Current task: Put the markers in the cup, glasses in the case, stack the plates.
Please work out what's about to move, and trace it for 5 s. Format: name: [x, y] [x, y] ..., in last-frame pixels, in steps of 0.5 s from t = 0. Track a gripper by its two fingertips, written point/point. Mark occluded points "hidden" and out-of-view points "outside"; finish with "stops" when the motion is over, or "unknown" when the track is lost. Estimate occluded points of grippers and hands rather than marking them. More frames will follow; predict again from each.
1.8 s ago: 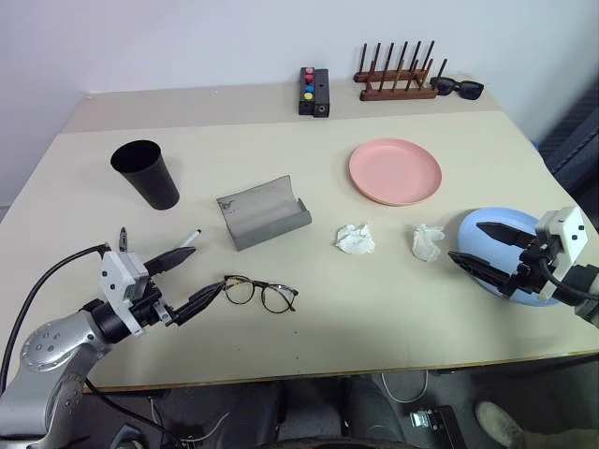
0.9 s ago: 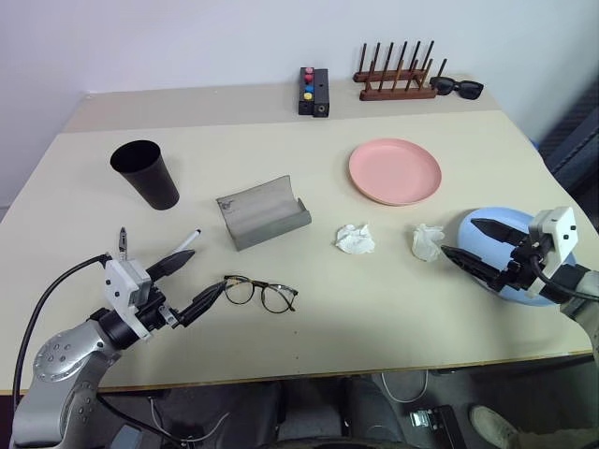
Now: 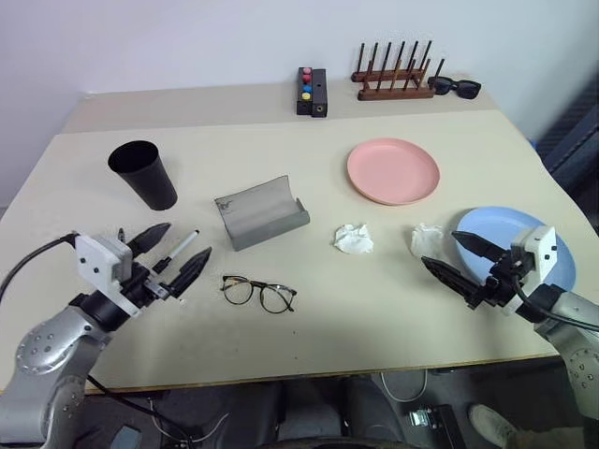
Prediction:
white marker with black cap: [177, 252] [177, 252] [177, 252] [177, 252] [180, 253] [184, 254] [177, 235] [161, 168] [128, 133] [91, 109] [74, 97]
left gripper: [171, 224]/[212, 247] [140, 228]/[183, 246] [140, 231]/[181, 248] [155, 240]/[192, 258] [170, 247]/[194, 259] [189, 249]/[194, 252] [179, 232]/[184, 235] [162, 167]/[169, 169] [127, 133]/[135, 134] [87, 109]/[96, 109] [68, 96]/[79, 94]
right gripper: [451, 233]/[421, 257] [443, 222]/[416, 249] [408, 220]/[394, 258] [380, 219]/[375, 264] [372, 217]/[370, 262] [369, 214]/[367, 260] [369, 210]/[366, 254] [354, 196]/[350, 240] [343, 184]/[338, 227] [334, 174]/[328, 215] [329, 167]/[323, 207]

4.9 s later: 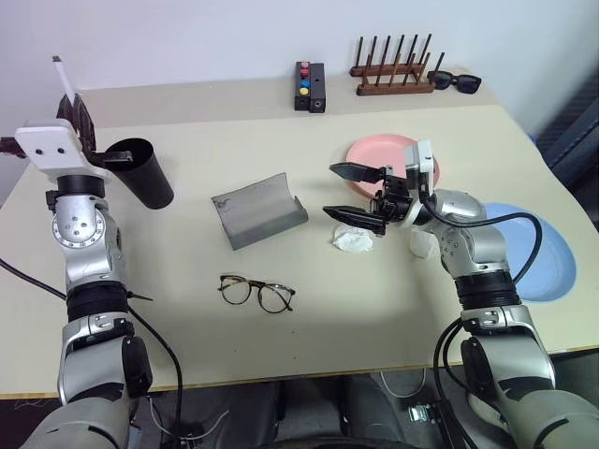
white marker with black cap: [72, 95] [81, 102] [90, 109] [95, 115] hidden hidden hidden hidden hidden hidden hidden
grey and black pen: [119, 260] hidden hidden hidden hidden [106, 267] [109, 264] [113, 262] [113, 262] [112, 263] [107, 270]
left gripper: [66, 94]/[77, 93] [76, 101]/[86, 100] [85, 108]/[95, 107] [83, 112]/[98, 110] [46, 101]/[87, 95] [0, 92]/[46, 80] [37, 161]/[83, 153] [75, 229]/[120, 227] [87, 250]/[128, 249] [97, 249]/[124, 247] [101, 256]/[112, 256]
right gripper: [328, 167]/[323, 208] [329, 166]/[323, 207] [329, 165]/[322, 205] [330, 164]/[323, 205] [330, 163]/[322, 203] [331, 161]/[322, 201] [329, 190]/[325, 233] [326, 219]/[329, 265] [322, 217]/[326, 264] [316, 203]/[319, 252] [314, 195]/[315, 244]

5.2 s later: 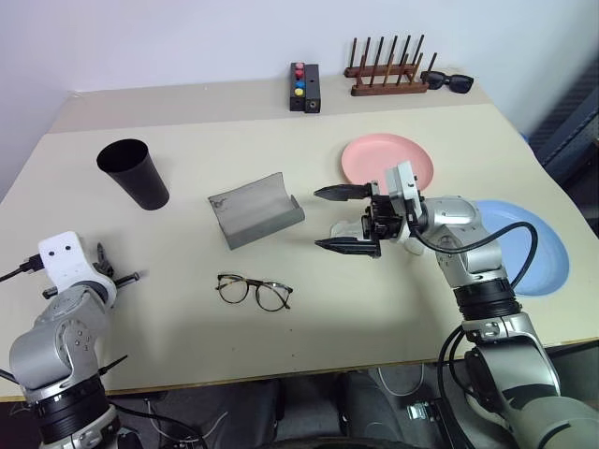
grey and black pen: [104, 275] [137, 207] [102, 151] [67, 95] [76, 87] [76, 84] [81, 99] [89, 102] [92, 102] hidden hidden
left gripper: [100, 262]/[107, 262] [135, 203]/[145, 204] [98, 149]/[109, 150] [61, 95]/[73, 95] [70, 85]/[82, 85] [69, 80]/[80, 80] [75, 94]/[85, 94] [83, 98]/[93, 97] [86, 98]/[96, 97] [67, 98]/[116, 100] [110, 82]/[166, 88]
right gripper: [314, 193]/[314, 242] [317, 190]/[318, 237] [313, 183]/[312, 230] [308, 177]/[306, 223] [310, 174]/[307, 221] [311, 174]/[308, 220] [315, 166]/[308, 211] [315, 161]/[306, 205] [315, 160]/[306, 204] [316, 159]/[307, 203] [323, 161]/[313, 206]

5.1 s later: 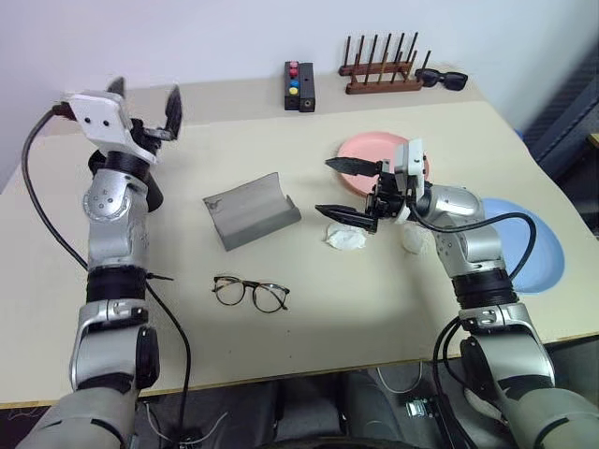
grey glasses case: [251, 212] [251, 212] [255, 211] [255, 211] [255, 210] [257, 203] [255, 211] [256, 224] stops
left gripper: [122, 78]/[177, 85] [189, 148]/[227, 171] [212, 198]/[239, 227] [234, 205]/[248, 237] [242, 221]/[251, 243] [244, 223]/[248, 228] [238, 228]/[242, 234] [235, 244]/[239, 250] [235, 249]/[238, 259] [235, 238]/[237, 260] [234, 203]/[238, 244]
right gripper: [325, 162]/[314, 207] [337, 178]/[322, 219] [361, 202]/[343, 239] [392, 215]/[371, 249] [396, 212]/[374, 246] [394, 204]/[371, 240] [390, 202]/[368, 238] [388, 202]/[365, 238] [387, 204]/[365, 239] [385, 202]/[364, 239] [383, 200]/[361, 236]

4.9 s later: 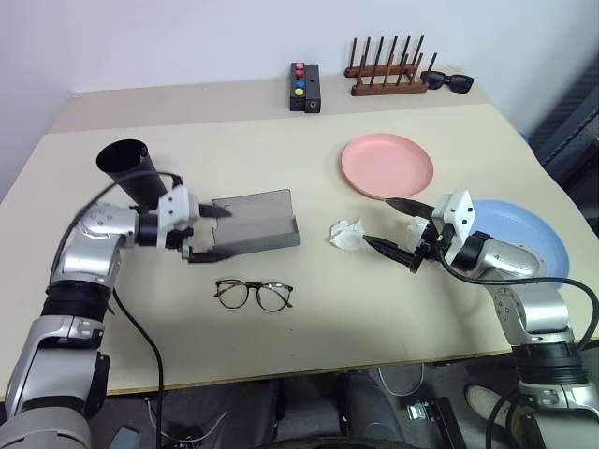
left gripper: [232, 214]/[235, 254] [240, 160]/[253, 201] [244, 251]/[235, 297] [255, 256]/[252, 299] [255, 261]/[250, 302] [252, 265]/[244, 307] [251, 266]/[243, 307] [254, 265]/[245, 306] [247, 283]/[243, 293] [246, 280]/[242, 301] [251, 287]/[248, 303]
right gripper: [385, 200]/[362, 236] [378, 199]/[357, 235] [379, 201]/[358, 237] [377, 205]/[357, 242] [376, 204]/[356, 240] [384, 234]/[374, 278] [388, 252]/[385, 300] [393, 254]/[392, 305] [387, 247]/[384, 297] [383, 241]/[378, 290] [381, 238]/[376, 288]

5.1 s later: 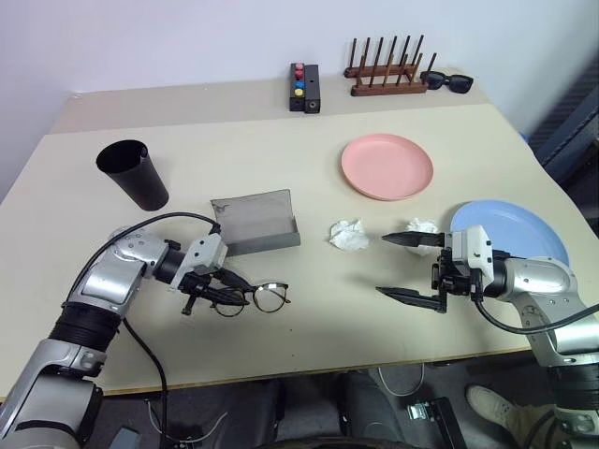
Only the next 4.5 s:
tortoiseshell eyeglasses: [249, 299] [250, 297] [251, 216] [249, 217] [252, 231] [255, 242] stops
left gripper: [253, 289]/[250, 303] [254, 291]/[253, 298] [253, 213]/[253, 219] [253, 216]/[253, 221] [258, 219]/[256, 236] [259, 210]/[256, 248] [258, 205]/[257, 226] [256, 205]/[255, 209] [251, 190]/[250, 193] [251, 198]/[250, 201]
right gripper: [381, 238]/[375, 288] [380, 236]/[375, 287] [379, 233]/[373, 283] [374, 229]/[367, 278] [374, 229]/[366, 277] [374, 229]/[366, 278] [373, 225]/[363, 273] [372, 219]/[360, 267] [375, 224]/[365, 271] [374, 219]/[362, 266]

